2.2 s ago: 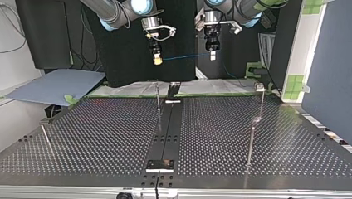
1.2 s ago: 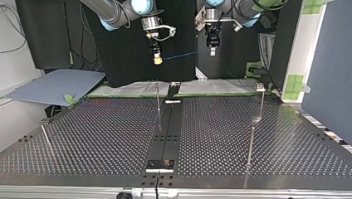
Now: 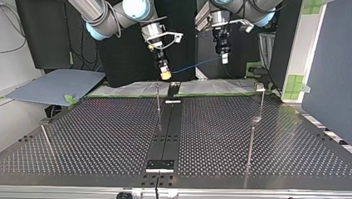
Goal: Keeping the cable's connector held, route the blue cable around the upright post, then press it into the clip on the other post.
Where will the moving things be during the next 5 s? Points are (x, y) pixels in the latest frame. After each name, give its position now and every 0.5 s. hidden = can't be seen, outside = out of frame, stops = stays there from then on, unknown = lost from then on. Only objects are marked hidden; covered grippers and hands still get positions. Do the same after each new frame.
blue cable: (216, 58) (225, 71) (234, 84) (243, 97) (251, 114) (258, 133) (260, 142) (255, 144) (249, 143) (246, 141) (243, 138)
robot's left gripper: (225, 61) (240, 75) (253, 90) (261, 104) (269, 121) (287, 141) (293, 150) (278, 150) (275, 148) (266, 149) (260, 144)
robot's right gripper: (166, 74) (173, 85) (175, 96) (175, 110) (176, 128) (174, 145) (175, 147) (174, 147) (177, 141) (180, 129) (181, 121)

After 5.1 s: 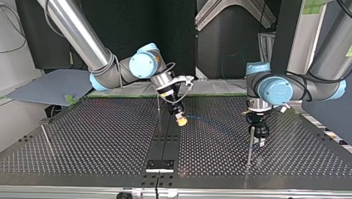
blue cable: (242, 137) (239, 136) (235, 134) (233, 132) (231, 131) (228, 129) (224, 126) (220, 124) (218, 123) (217, 122) (216, 121)
robot's left gripper: (259, 142) (250, 138) (249, 137) (249, 137) (249, 137) (249, 138) (249, 138) (250, 138) (254, 138) (257, 138) (257, 137)
robot's right gripper: (182, 119) (181, 108) (179, 99) (175, 89) (172, 77) (167, 69) (160, 64) (154, 64) (147, 68) (144, 65) (139, 57)

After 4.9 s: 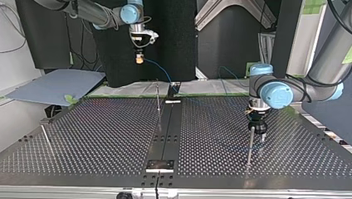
robot's left gripper: (257, 137) (257, 136) (256, 131) (251, 130) (254, 130) (256, 130) (257, 129) (255, 126) (254, 120) (256, 108) (273, 104)
robot's right gripper: (140, 59) (139, 61) (144, 62) stops

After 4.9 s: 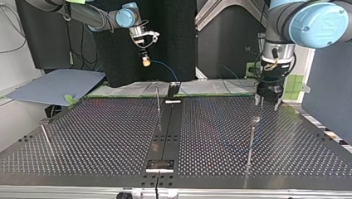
robot's left gripper: (267, 104) (283, 110) (258, 117) (251, 116) (252, 119) (254, 119) (264, 117) (267, 115) (263, 119) (239, 123) (215, 119)

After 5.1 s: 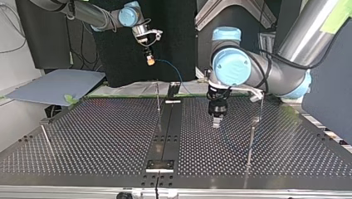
robot's left gripper: (216, 120) (221, 124) (218, 126) (217, 127) (222, 128) (222, 122) (222, 118) (222, 117) (216, 108) (205, 102) (195, 95)

